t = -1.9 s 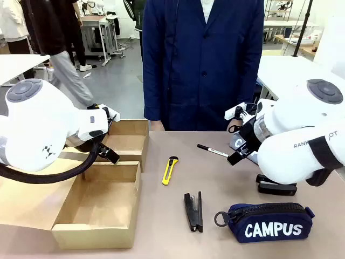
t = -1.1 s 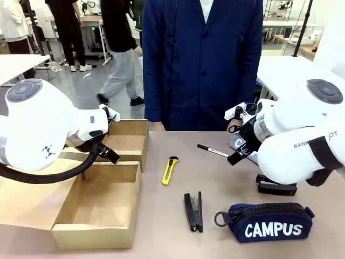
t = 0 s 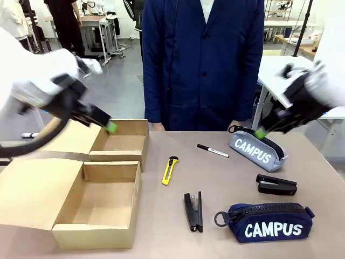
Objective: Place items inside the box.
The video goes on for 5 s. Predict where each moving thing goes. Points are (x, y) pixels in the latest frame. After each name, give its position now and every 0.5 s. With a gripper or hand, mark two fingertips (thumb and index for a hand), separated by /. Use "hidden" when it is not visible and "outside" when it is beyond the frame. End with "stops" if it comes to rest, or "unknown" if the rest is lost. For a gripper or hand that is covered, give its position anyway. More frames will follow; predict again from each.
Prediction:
black stapler: (277, 185) (277, 185) (277, 185) (277, 185) (277, 185) (277, 185) (261, 182) (205, 168) (148, 153) (114, 145) (114, 145)
hand on the left: (164, 138)/(160, 146) (164, 138)/(160, 147) (164, 139)/(159, 147) (164, 138)/(159, 146) (163, 137)/(158, 145) (163, 136)/(158, 144) (158, 134)/(153, 142) (144, 139)/(134, 145) (130, 145)/(116, 148) (138, 140)/(125, 142) (163, 128)/(157, 131)
hand on the right: (227, 135)/(231, 144) (228, 135)/(231, 144) (228, 135)/(232, 144) (232, 140)/(238, 151) (242, 153)/(252, 168) (251, 166)/(267, 185) (261, 174)/(267, 191) (248, 158)/(253, 171) (234, 141)/(238, 152) (223, 131)/(227, 140) (220, 131)/(224, 139)
robot's left gripper: (119, 132)/(98, 125) (7, 113)/(3, 124) outside outside stops
robot's right gripper: (278, 133)/(255, 137) outside outside outside outside outside outside outside outside outside (329, 132)/(314, 116)

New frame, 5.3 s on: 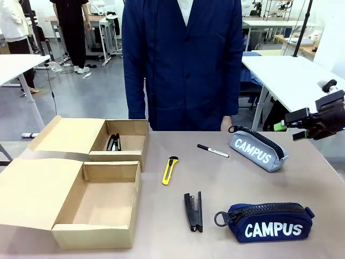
navy CAMPUS pencil case: (269, 222) (269, 222) (269, 222) (264, 211) (254, 193) (232, 175) (190, 158) (149, 140) (126, 134) (131, 140) (131, 141)
hand on the left: outside (154, 137)/(148, 146) (157, 136)/(151, 145) (160, 133)/(155, 140) (161, 129)/(156, 134) (157, 125)/(151, 129) (143, 121)/(135, 125) (130, 117)/(119, 122) (126, 121)/(114, 125) (136, 125)/(122, 127) (146, 122)/(130, 126)
hand on the right: (221, 131)/(224, 139) (223, 131)/(226, 140) (208, 114)/(209, 122) (215, 121)/(211, 129) (242, 151)/(233, 159) (253, 163)/(244, 172) (243, 150)/(238, 159) (232, 138)/(232, 146) (226, 131)/(229, 139) stops
robot's right gripper: (293, 138)/(276, 128) (298, 127)/(281, 121) (292, 131)/(274, 133) (282, 137)/(265, 138) outside/(336, 125) outside outside outside outside outside (285, 122)/(274, 120)

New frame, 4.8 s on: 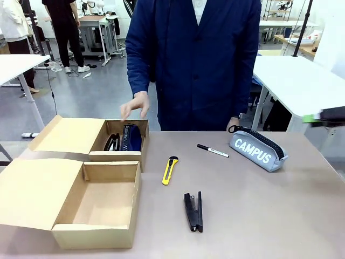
grey CAMPUS pencil case: (258, 149) (258, 149) (258, 149) (258, 149) (258, 149) (258, 149) (259, 149) (259, 148) (263, 148) (274, 152) (268, 159)
yellow utility knife: (170, 170) (170, 170) (170, 170) (170, 170) (170, 170) (170, 170) (171, 164) (173, 149) (159, 116) (116, 131) (104, 142)
hand on the left: (142, 117)/(122, 120) (152, 128)/(141, 135) (158, 135)/(152, 144) outside (157, 133)/(151, 141) (169, 140)/(162, 147) (179, 152)/(170, 164) (174, 141)/(169, 154) (162, 111)/(156, 123) (120, 126)/(112, 132) (112, 136)/(100, 145)
robot's right gripper: (314, 126)/(309, 119) (270, 118)/(255, 124) (278, 127)/(263, 134) (283, 135)/(268, 144) (271, 140)/(258, 148) (262, 147)/(260, 148) (262, 148)/(261, 149) (262, 149)/(261, 149) (265, 149)/(264, 149) (281, 157)/(280, 156) (272, 160)/(271, 160)

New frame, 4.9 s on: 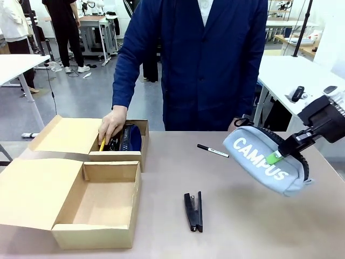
grey CAMPUS pencil case: (267, 160) (268, 156) (185, 172) (123, 167) (102, 168) (98, 171) (92, 178) (82, 191) (86, 194) (87, 196) (88, 196)
hand on the left: (112, 135)/(100, 144) (112, 138)/(100, 147) (112, 139)/(100, 148) (130, 108)/(120, 113) outside outside outside outside (176, 121)/(170, 129) outside outside
robot's right gripper: (269, 161)/(269, 161) (267, 158)/(266, 158) (182, 175)/(180, 174) (113, 166)/(111, 165) (112, 173)/(110, 172) (106, 176)/(104, 175) (99, 176)/(96, 175) (87, 190)/(85, 189) (94, 194)/(92, 193) (94, 201)/(91, 200) (105, 202)/(80, 196)

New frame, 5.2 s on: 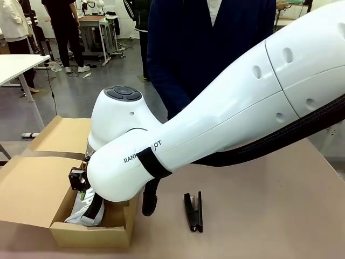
cardboard box with hinged lid: (93, 142) (93, 142) (93, 142) (93, 142) (93, 142) (93, 142) (93, 142) (93, 142) (93, 142) (97, 141) (107, 137)
hand on the left: outside outside outside (174, 105)/(171, 112) (171, 122)/(168, 130) outside outside (153, 137)/(147, 146) (151, 133)/(145, 140) (139, 119)/(136, 128) (122, 102)/(125, 116)
hand on the right: outside outside outside outside outside (217, 132)/(221, 140) (217, 133)/(222, 141) (217, 134)/(222, 142) (204, 124)/(207, 132) (172, 112)/(172, 120) (141, 118)/(136, 130)
robot's right gripper: (104, 202)/(82, 197) (108, 202)/(77, 194) (107, 187)/(72, 179) (155, 190)/(120, 173) (165, 201)/(134, 186) (202, 159)/(184, 131) (318, 142)/(325, 105) outside outside outside outside

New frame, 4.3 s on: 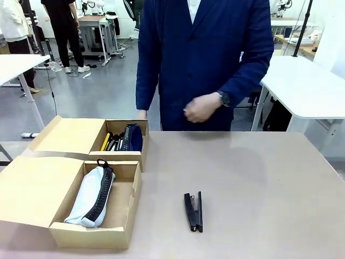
cardboard box with hinged lid: (93, 142) (103, 139) (113, 135) (118, 138) (119, 142) stops
hand on the left: (146, 126)/(140, 132) (129, 109)/(129, 121) (112, 92)/(119, 109) (130, 101)/(126, 110) (149, 113)/(137, 115) (148, 118)/(139, 119) (148, 119)/(142, 122) (153, 116)/(151, 122) outside outside outside
hand on the right: (184, 110)/(187, 116) (154, 116)/(150, 126) (123, 122)/(114, 135) (125, 130)/(122, 144) (134, 133)/(140, 150) (136, 137)/(141, 153) (137, 140)/(146, 158) (155, 129)/(162, 148) outside outside outside
robot's right gripper: outside outside outside outside/(322, 211) outside/(319, 210) outside/(243, 244) (236, 257)/(193, 239) (222, 228)/(186, 225) (211, 223)/(178, 223) (213, 221)/(182, 220) (206, 220)/(177, 218)

